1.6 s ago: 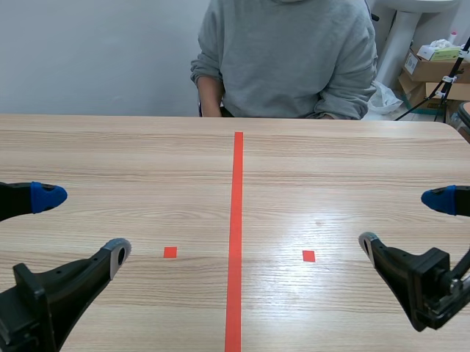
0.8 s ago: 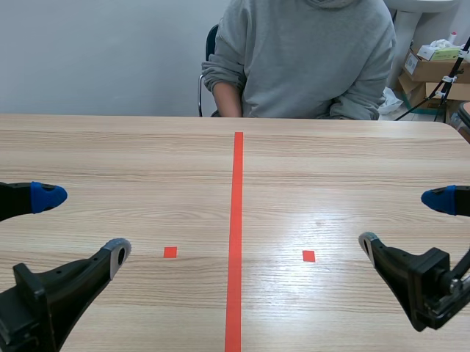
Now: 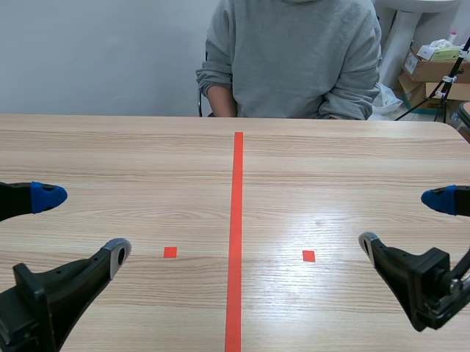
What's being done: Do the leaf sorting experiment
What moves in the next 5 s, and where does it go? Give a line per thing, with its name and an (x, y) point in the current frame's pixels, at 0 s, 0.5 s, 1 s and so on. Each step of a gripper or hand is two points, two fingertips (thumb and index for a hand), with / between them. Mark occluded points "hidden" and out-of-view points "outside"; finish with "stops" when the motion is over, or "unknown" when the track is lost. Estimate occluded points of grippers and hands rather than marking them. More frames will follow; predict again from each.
large white plaque with grey-green leaf: hidden hidden (237, 145) (236, 202) stops
person's hand: outside outside (224, 170)/(212, 183) (223, 188)/(203, 194) (262, 107)/(258, 117) outside outside outside outside outside outside
robot's left gripper: (73, 202)/(129, 247) (73, 202)/(129, 247) (73, 202)/(129, 247) (73, 202)/(129, 247) (73, 202)/(129, 247) (73, 202)/(129, 247) (73, 203)/(129, 248) (73, 204)/(129, 249) (79, 190)/(135, 234) (134, 193)/(172, 223) (207, 205)/(242, 235)

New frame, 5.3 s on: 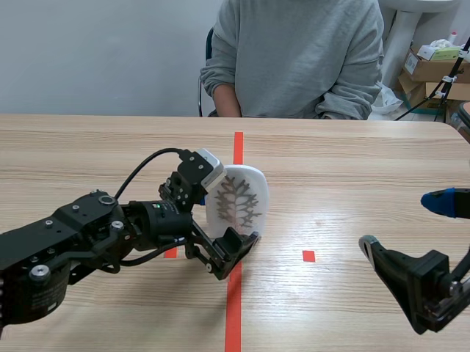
large white plaque with grey-green leaf: (236, 202) (236, 202) (236, 202) (235, 204) (189, 167) (102, 125) (75, 141) (81, 153) (80, 155) (70, 155) (70, 155)
robot's left gripper: (222, 204)/(257, 238) (228, 206)/(257, 234) (238, 216)/(245, 222) (241, 218)/(243, 219) (195, 183)/(195, 183) (105, 132)/(105, 132) (82, 155)/(82, 155) (88, 162)/(89, 162) (67, 155)/(106, 165) (20, 128)/(77, 141) (9, 157)/(75, 188)

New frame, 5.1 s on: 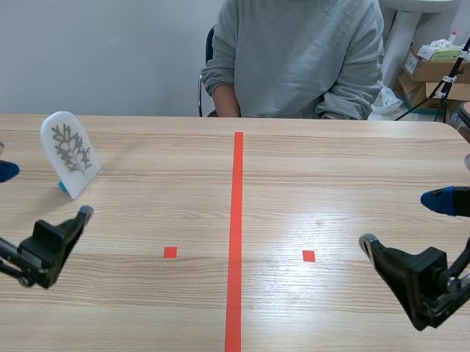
small white plaque with green leaf: hidden (269, 89) (260, 125) (243, 187) (240, 199) stops
person's hand: outside (267, 89)/(269, 109) (248, 101)/(244, 117) (216, 119)/(203, 129) outside outside outside outside outside outside outside
robot's left gripper: (24, 175)/(90, 210) (64, 220)/(128, 271) (64, 240)/(132, 286) (64, 240)/(132, 286) (64, 240)/(132, 286) (64, 240)/(132, 286) (64, 240)/(132, 286) (63, 247)/(130, 294) (62, 244)/(129, 290) (106, 218)/(149, 263) (176, 200)/(205, 240)
robot's right gripper: (364, 232)/(422, 197) (364, 234)/(422, 199) (372, 249)/(425, 207) (371, 253)/(422, 210) (371, 254)/(422, 210) (371, 255)/(422, 211) (371, 255)/(422, 211) (372, 258)/(423, 214) stops

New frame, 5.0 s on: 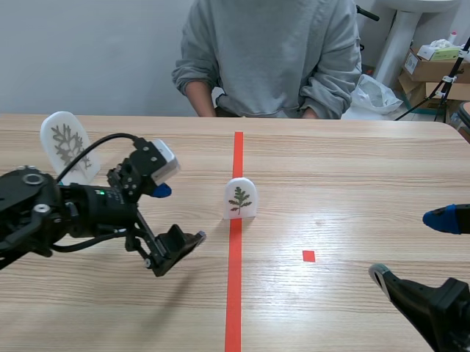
small white plaque with green leaf: (240, 199) (240, 199) (241, 201) (243, 203) (245, 205) (247, 203) (187, 191) (48, 180) (38, 189) (42, 197) (47, 202)
robot's left gripper: (176, 200)/(205, 240) (224, 203)/(255, 241) (245, 187)/(279, 224) (245, 194)/(269, 222) (250, 201)/(253, 205) (251, 203)/(252, 203) (182, 184)/(182, 185) (51, 174)/(52, 174) (42, 184)/(42, 184) (47, 192)/(47, 192) (49, 196)/(50, 196)

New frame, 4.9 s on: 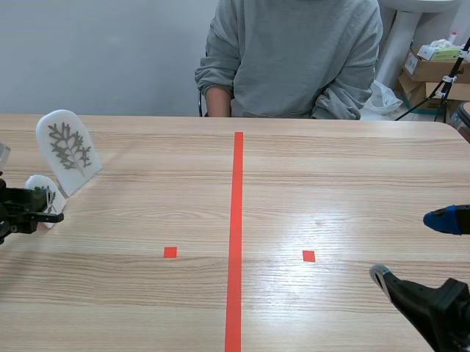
small white plaque with brown maple leaf: hidden hidden hidden hidden (242, 87) (232, 224) stops
person's hand: outside outside outside outside (241, 88)/(242, 108) (248, 223)/(215, 222) outside outside outside outside outside
robot's left gripper: (49, 195)/(50, 195) (28, 191)/(67, 194) (23, 209)/(74, 218) (26, 217)/(90, 259) (52, 230)/(118, 281) stops
robot's right gripper: (374, 263)/(424, 218) (374, 263)/(424, 218) (374, 263)/(424, 218) (375, 266)/(425, 220) (371, 266)/(419, 219) (371, 266)/(419, 219) (371, 266)/(419, 219) (372, 268)/(421, 221) (372, 267)/(421, 221) (375, 276)/(424, 229) (377, 276)/(425, 229)

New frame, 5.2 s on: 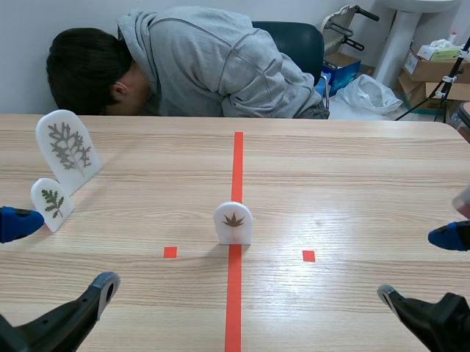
small white plaque with brown maple leaf: (234, 224) (234, 224) (234, 224) (234, 224) (233, 224) (233, 224) (257, 211) (325, 183) (413, 163) (428, 179) (433, 199)
robot's left gripper: (52, 228)/(118, 279) (52, 228)/(118, 279) (51, 242)/(114, 291) (50, 242)/(114, 290) (50, 242)/(114, 290) (50, 242)/(114, 290) (50, 242)/(114, 290) (51, 241)/(114, 289) (51, 236)/(115, 283) stops
robot's right gripper: (381, 282)/(429, 235) (370, 243)/(414, 194) (299, 225)/(324, 183) (237, 227)/(259, 187) (209, 234)/(232, 199) (219, 222)/(228, 210) (223, 219)/(225, 217) (329, 163)/(331, 162) (409, 149)/(413, 148) (430, 161)/(434, 161) (429, 187)/(433, 187)

